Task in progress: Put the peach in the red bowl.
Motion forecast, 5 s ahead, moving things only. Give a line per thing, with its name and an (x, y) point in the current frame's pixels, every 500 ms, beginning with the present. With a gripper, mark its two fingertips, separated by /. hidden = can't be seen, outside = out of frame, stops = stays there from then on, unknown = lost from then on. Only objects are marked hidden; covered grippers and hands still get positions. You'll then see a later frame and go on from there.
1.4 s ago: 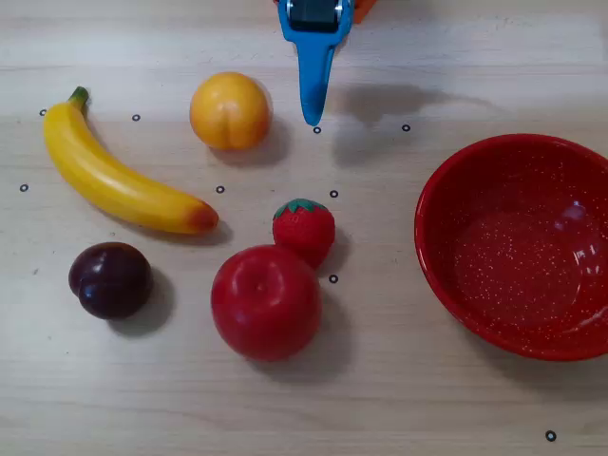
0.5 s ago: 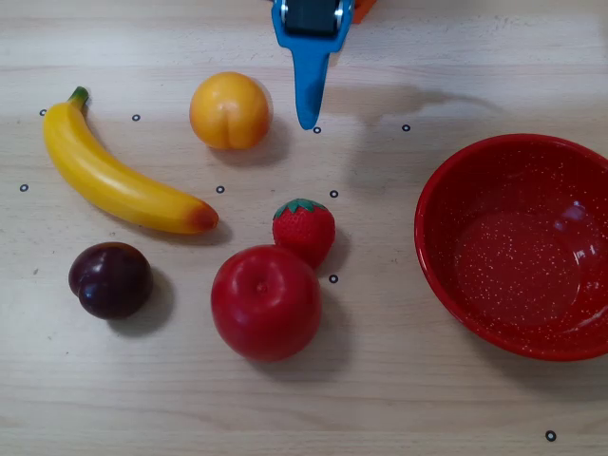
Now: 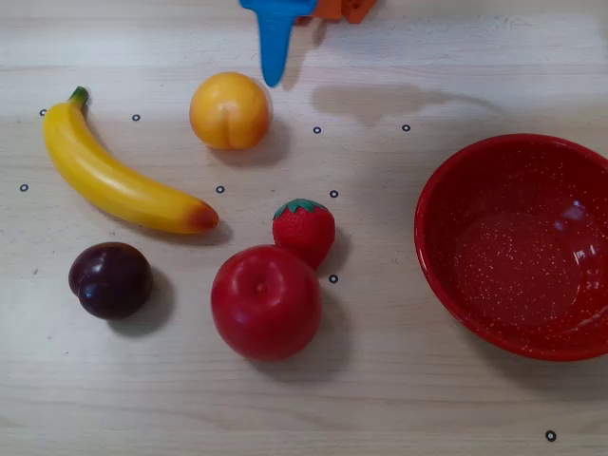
blue gripper: (272, 85)/(275, 84) (260, 103)/(263, 86) (248, 120)/(251, 88) (238, 137)/(241, 89) (238, 154)/(239, 88) (231, 167)/(235, 83) (232, 180)/(236, 86) (229, 181)/(234, 87) (228, 179)/(234, 87) (229, 175)/(234, 87) (227, 171)/(232, 90)

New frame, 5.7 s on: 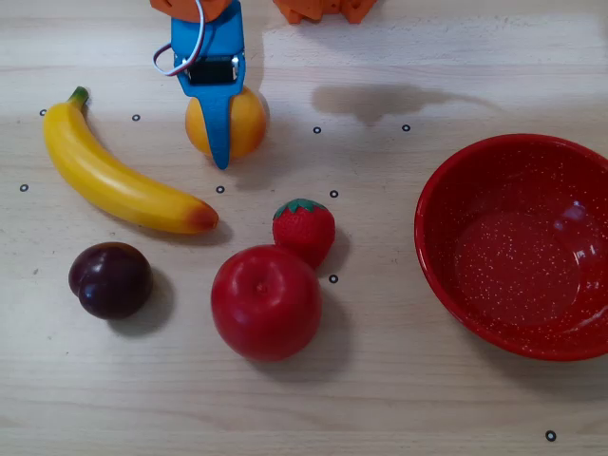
yellow-orange peach: (226, 121) (208, 63) (166, 0) (374, 20) (606, 121) (585, 192) (545, 247) (546, 278) (557, 276) (554, 294) (555, 293)
blue gripper: (222, 168)/(229, 93) (201, 117)/(211, 40) (116, 14)/(179, 0) (374, 22)/(366, 17) (606, 133)/(565, 105) (606, 228)/(536, 184) (595, 236)/(505, 197) (552, 205)/(485, 177) (480, 158)/(455, 139) (376, 108)/(372, 101) (321, 93)/(321, 89)

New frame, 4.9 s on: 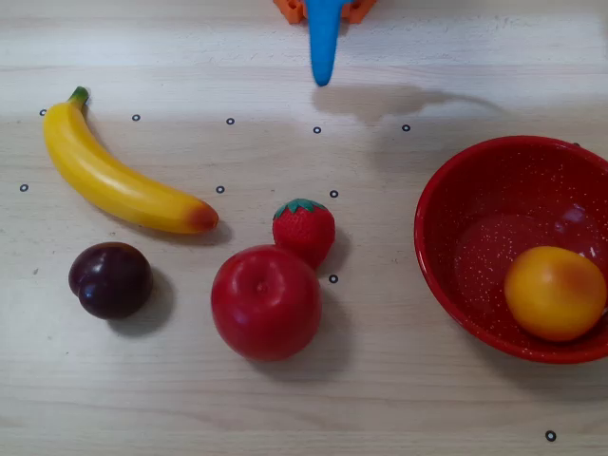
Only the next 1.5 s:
blue gripper: (322, 85)/(322, 82) (318, 123)/(318, 116) (316, 124)/(316, 117) (313, 124)/(314, 118)

